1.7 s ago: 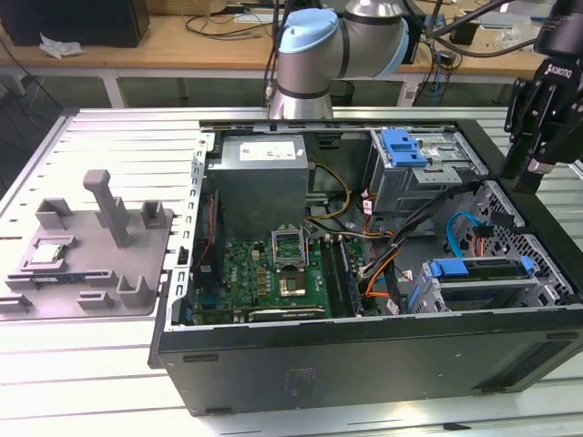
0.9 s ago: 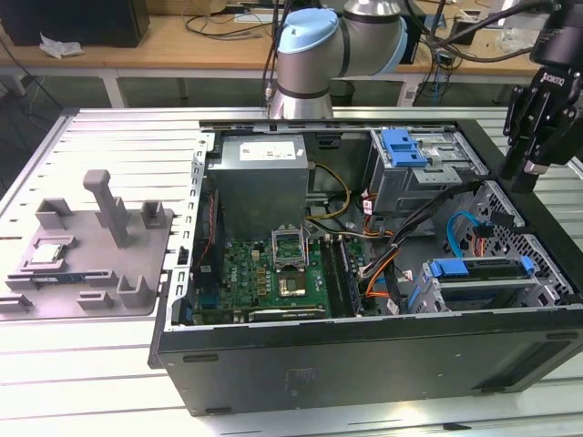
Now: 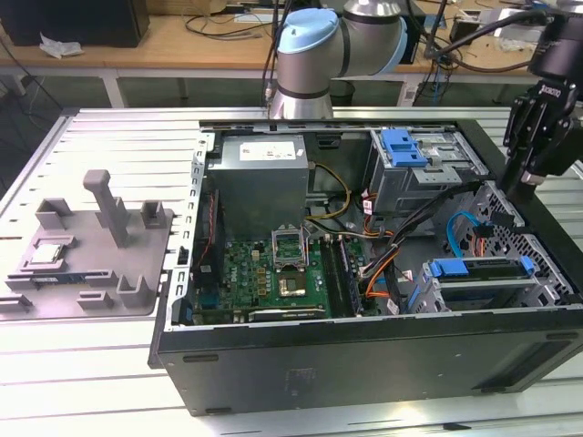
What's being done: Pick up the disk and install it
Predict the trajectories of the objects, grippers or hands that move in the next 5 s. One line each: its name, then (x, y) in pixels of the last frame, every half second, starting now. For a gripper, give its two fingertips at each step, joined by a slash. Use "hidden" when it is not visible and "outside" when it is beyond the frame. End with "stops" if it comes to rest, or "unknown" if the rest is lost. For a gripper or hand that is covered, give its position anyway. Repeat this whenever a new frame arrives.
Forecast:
gripper: (506, 191)/(515, 203) (507, 198)/(516, 209) (503, 209)/(510, 217) (497, 212)/(504, 219) (497, 214)/(504, 221) (497, 215)/(504, 222) (497, 215)/(504, 221) (499, 217)/(501, 219) stops

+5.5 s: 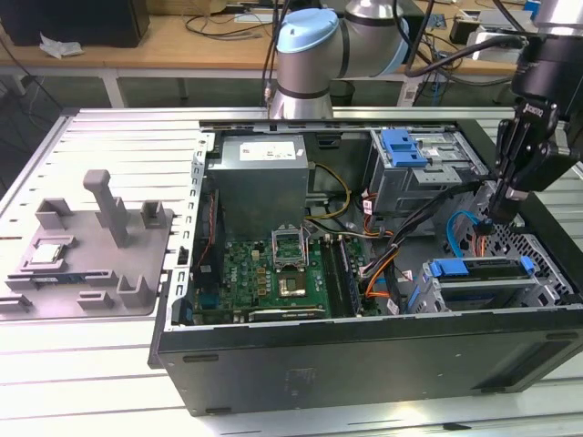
black SATA power connector: (501, 218) (504, 222) (505, 225) (506, 228) (504, 231) (504, 233) (503, 234) (503, 236) (503, 239) (504, 242) (505, 246)
gripper: (499, 215)/(501, 217) (502, 217)/(504, 220) (503, 222)/(505, 225) (504, 226)/(506, 229) (504, 229)/(506, 232) (504, 229)/(506, 232) (503, 230)/(506, 233) (504, 232)/(506, 236) (504, 235)/(507, 239) (505, 237)/(507, 241) (506, 241)/(509, 245)

